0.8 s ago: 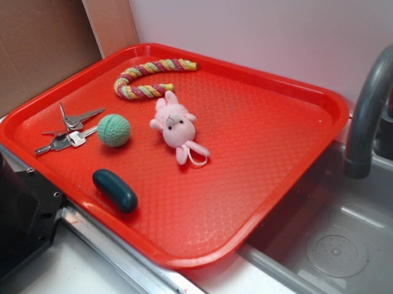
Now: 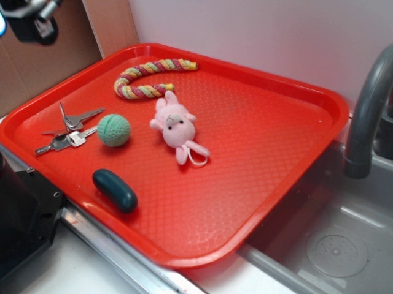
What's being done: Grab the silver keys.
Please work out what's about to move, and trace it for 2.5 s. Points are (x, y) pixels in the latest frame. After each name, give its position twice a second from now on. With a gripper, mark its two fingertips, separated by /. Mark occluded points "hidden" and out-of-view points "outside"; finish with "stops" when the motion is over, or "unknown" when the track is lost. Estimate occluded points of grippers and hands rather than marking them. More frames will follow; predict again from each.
silver keys: (69, 130) (69, 130) (69, 130) (69, 130) (69, 131) (54, 121)
robot's right gripper: (3, 29)/(45, 33) (13, 86)/(59, 84) (38, 113)/(76, 111) (51, 126)/(90, 123) (62, 124)/(80, 123) (57, 115)/(68, 115)

